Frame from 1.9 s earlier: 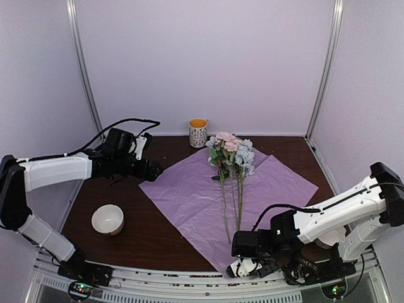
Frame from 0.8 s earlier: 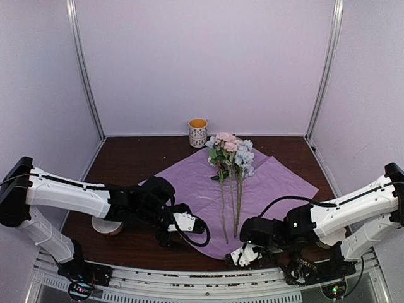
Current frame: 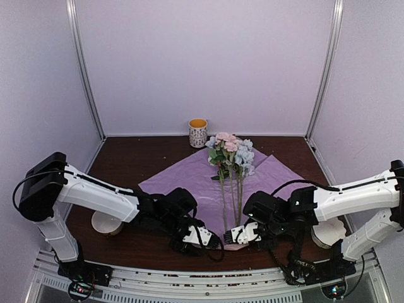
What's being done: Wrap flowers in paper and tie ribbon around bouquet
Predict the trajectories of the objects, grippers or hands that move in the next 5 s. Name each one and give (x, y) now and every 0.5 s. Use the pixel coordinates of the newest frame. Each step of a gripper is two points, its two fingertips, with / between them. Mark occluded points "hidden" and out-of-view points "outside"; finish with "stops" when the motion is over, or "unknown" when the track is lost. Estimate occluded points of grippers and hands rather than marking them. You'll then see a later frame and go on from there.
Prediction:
robot's left gripper: (206, 237)/(199, 254) (206, 243)/(206, 243) (206, 241)/(206, 241) (205, 239)/(205, 239) (206, 237)/(206, 237) (204, 237)/(204, 237) (204, 237)/(204, 237) (204, 212)/(205, 216) (195, 209)/(197, 212) (190, 213)/(194, 222) (194, 225)/(197, 234)
robot's right gripper: (249, 239)/(249, 239) (250, 238)/(249, 233) (243, 219)/(245, 211) (229, 237)/(229, 237) (238, 236)/(240, 234) (239, 243)/(245, 234) (238, 245)/(238, 244) (237, 237)/(237, 237) (240, 222)/(240, 222) (238, 220)/(238, 220) (236, 218)/(236, 218)

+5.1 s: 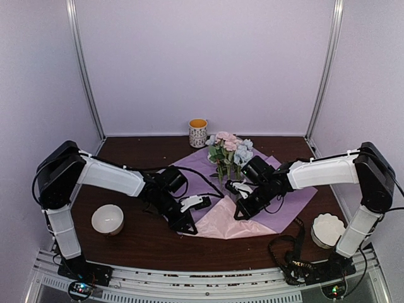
purple and pink wrapping paper: (229, 193) (229, 193) (229, 193) (229, 193) (229, 193) (229, 193) (229, 193) (229, 193) (231, 193) (233, 192) (237, 192)
robot's left gripper: (195, 230)/(196, 233) (196, 234)/(196, 234) (195, 233)/(195, 233) (195, 233)/(195, 233) (195, 233)/(195, 233) (195, 232)/(196, 234) (172, 198)/(181, 202) (139, 188)/(154, 186) (156, 187)/(167, 184) (163, 190)/(163, 190) (173, 169)/(173, 169)
robot's right gripper: (235, 218)/(236, 218) (240, 200)/(244, 197) (236, 237)/(236, 237) (261, 238)/(261, 238) (223, 221)/(223, 221) (217, 231)/(217, 231) stops

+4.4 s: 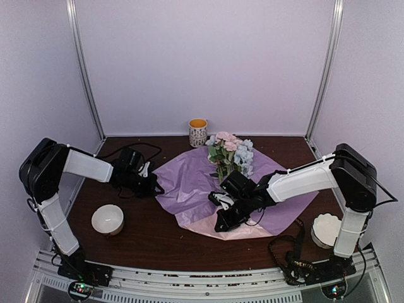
robot's left gripper: (163, 192)/(163, 192) (170, 172)/(170, 172) (189, 155)/(189, 155) (193, 156)/(193, 156) (186, 164)/(194, 163) (152, 185)/(170, 184) (163, 207)/(175, 201) (175, 205)/(175, 205) (173, 207)/(173, 207) (174, 201)/(174, 201) (176, 197)/(176, 197)
robot's right gripper: (217, 230)/(217, 230) (217, 230)/(217, 230) (215, 228)/(215, 228) (221, 215)/(222, 215) (218, 214)/(218, 214) (218, 214)/(218, 214) (218, 214)/(218, 214) (217, 216)/(217, 216) (210, 232)/(210, 231) (212, 232)/(212, 232) (218, 226)/(218, 226)

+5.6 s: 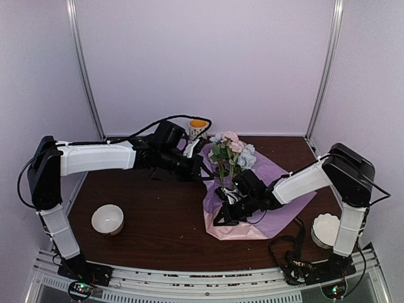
robot's left gripper: (212, 178)/(212, 178) (222, 180)/(222, 180) (226, 178)/(226, 178) (226, 178)/(226, 178) (226, 179)/(226, 179) (216, 166)/(228, 168) (195, 147)/(207, 150) (204, 145)/(212, 147) (211, 158)/(218, 161) (234, 172)/(240, 176) (232, 171)/(239, 176)
robot's right gripper: (214, 224)/(214, 224) (219, 215)/(220, 215) (231, 198)/(235, 198) (217, 200)/(229, 196) (219, 205)/(224, 203) (238, 213)/(238, 213) (240, 218)/(240, 218) (240, 218)/(240, 218) (240, 219)/(240, 219) (237, 219)/(242, 218) (253, 188)/(265, 187)

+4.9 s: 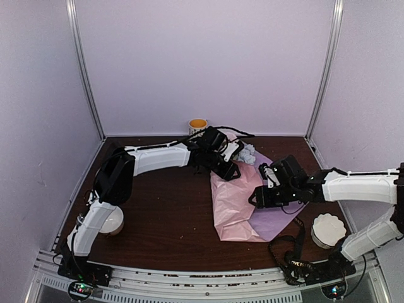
robot's left gripper: (232, 171)/(239, 176) (232, 171)/(239, 176) (232, 170)/(239, 176) (220, 165)/(228, 174) (233, 206)/(235, 219) (235, 209)/(236, 221) stops
robot's right gripper: (249, 201)/(260, 200) (245, 167)/(258, 160) (241, 158)/(242, 157) (252, 150)/(252, 150) (257, 145)/(257, 145) (259, 154)/(259, 154) (266, 157)/(267, 158) (280, 157)/(288, 159) (267, 228)/(276, 229) (251, 227)/(261, 230) (254, 237)/(254, 237)

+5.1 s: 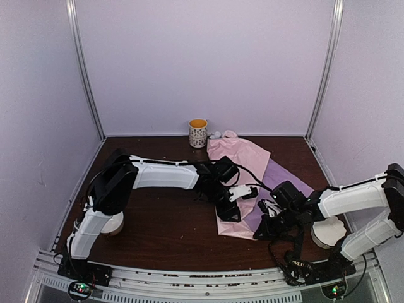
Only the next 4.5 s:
purple and pink wrapping paper: (253, 187) (253, 187) (253, 187) (251, 186) (248, 185) (245, 184) (245, 183) (240, 179) (235, 176) (235, 175)
robot's left gripper: (236, 211)/(239, 221) (237, 211)/(240, 220) (237, 211)/(240, 220) (237, 211)/(240, 220) (237, 211)/(240, 220) (237, 211)/(240, 220) (237, 211)/(240, 220) (236, 209)/(240, 220) (228, 208)/(232, 216) (225, 206)/(228, 215)
robot's right gripper: (254, 238)/(254, 238) (272, 217)/(281, 220) (289, 207)/(297, 214) (279, 199)/(286, 207) (265, 192)/(271, 199) (258, 192)/(263, 198) (269, 199)/(269, 199) (255, 184)/(255, 184) (241, 190)/(243, 190) (235, 194)/(236, 194)

